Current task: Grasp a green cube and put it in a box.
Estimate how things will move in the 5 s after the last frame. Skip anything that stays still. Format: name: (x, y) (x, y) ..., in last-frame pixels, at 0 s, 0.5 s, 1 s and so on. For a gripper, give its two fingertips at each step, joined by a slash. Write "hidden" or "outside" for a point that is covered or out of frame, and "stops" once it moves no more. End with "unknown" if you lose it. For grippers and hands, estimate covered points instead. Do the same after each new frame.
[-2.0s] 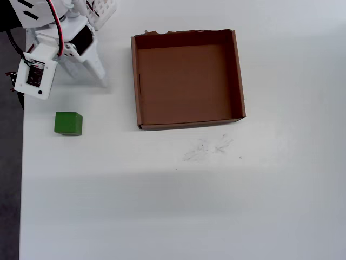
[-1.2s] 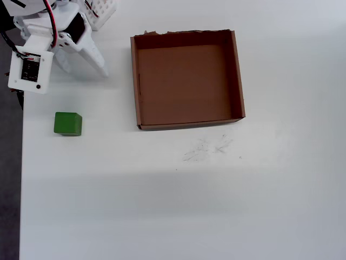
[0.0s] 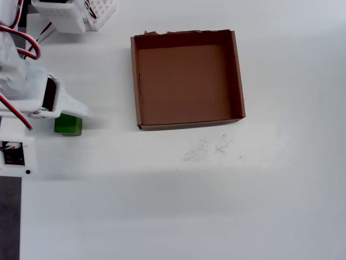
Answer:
green cube: (68, 123) (68, 123) (68, 123) hidden (71, 123) (95, 119) (118, 114) (141, 109) (161, 99) (181, 89) (181, 89)
gripper: (46, 127)/(77, 130) (48, 142)/(77, 145) (52, 143)/(73, 144) (60, 147)/(76, 149) (62, 143)/(72, 144) (68, 137)/(75, 137) (97, 137)/(105, 139) (139, 113)/(147, 114) (168, 97)/(177, 97) (173, 96)/(181, 95) (135, 98)/(144, 99)

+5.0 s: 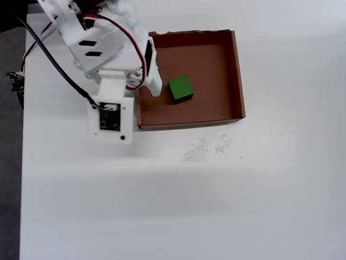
gripper: (135, 98)/(144, 99) (85, 94)/(94, 95) (75, 83)/(83, 83) (73, 81)/(81, 81) (71, 80)/(80, 80) stops

